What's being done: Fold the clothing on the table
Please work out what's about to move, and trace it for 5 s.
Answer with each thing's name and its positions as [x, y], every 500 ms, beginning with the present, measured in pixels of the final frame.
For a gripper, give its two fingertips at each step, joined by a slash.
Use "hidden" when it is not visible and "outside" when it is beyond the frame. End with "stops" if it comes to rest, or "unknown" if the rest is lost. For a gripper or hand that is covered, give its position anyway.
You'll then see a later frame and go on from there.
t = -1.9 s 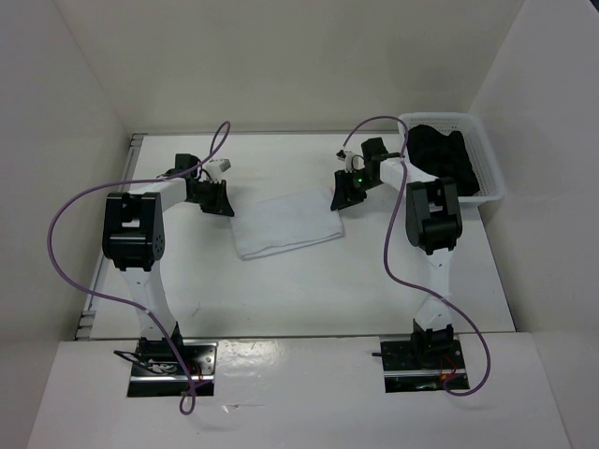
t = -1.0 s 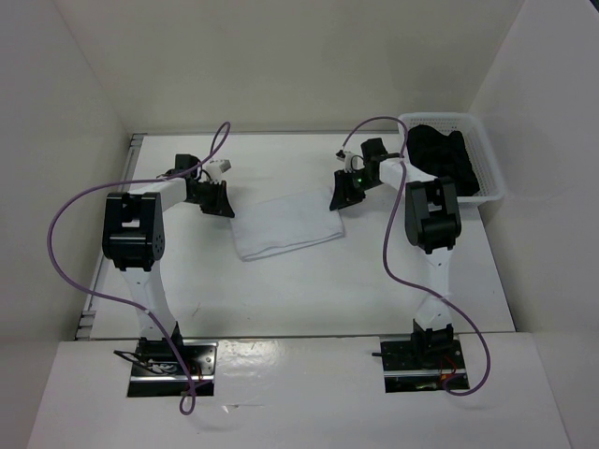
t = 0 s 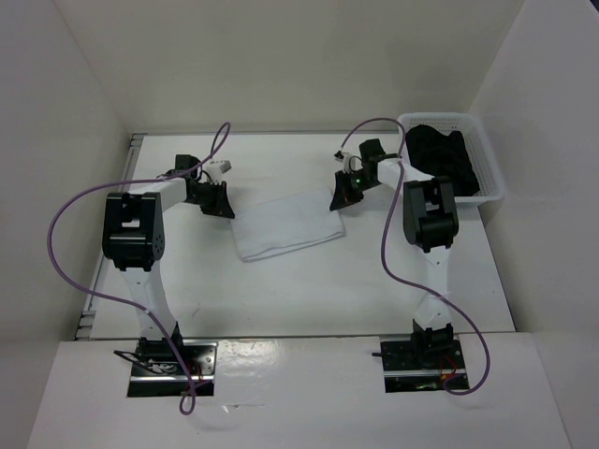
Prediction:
white folded cloth: [285, 224] [285, 224] [283, 224] [277, 225] [267, 227] [265, 229] stops
robot's right gripper: [331, 210]/[331, 210] [331, 209]/[331, 209] [324, 210]/[324, 210] [310, 202]/[310, 202] [285, 208]/[285, 208] [272, 212]/[272, 212] [260, 221]/[260, 221] [252, 225]/[252, 225] [249, 227]/[249, 227] [247, 225]/[247, 225] [243, 228]/[243, 228]

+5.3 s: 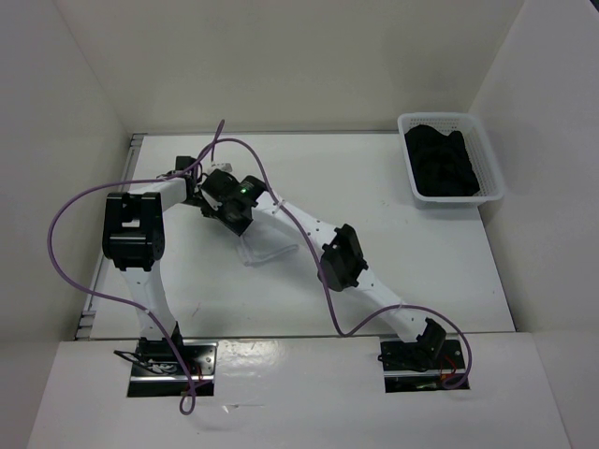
white folded cloth: [263, 234] [263, 234] [263, 233] [263, 233] [264, 233] [262, 236] [257, 241] stops
robot's left gripper: [236, 220]/[236, 220] [235, 220]/[237, 220] [187, 205]/[208, 206] [227, 189]/[239, 192] [266, 214]/[270, 215] [259, 248]/[262, 238] [254, 251]/[256, 239] [236, 170]/[247, 184] [133, 237]/[163, 231] [112, 235]/[143, 227] [118, 234]/[148, 226]
robot's right gripper: [238, 233]/[243, 227] [236, 236]/[246, 222] [244, 226]/[257, 209] [336, 208]/[360, 191] [343, 219]/[367, 202] [340, 220]/[364, 203] [338, 221]/[362, 204] [355, 205]/[381, 190] [437, 217]/[470, 222] [436, 218]/[468, 223] [432, 220]/[463, 224]

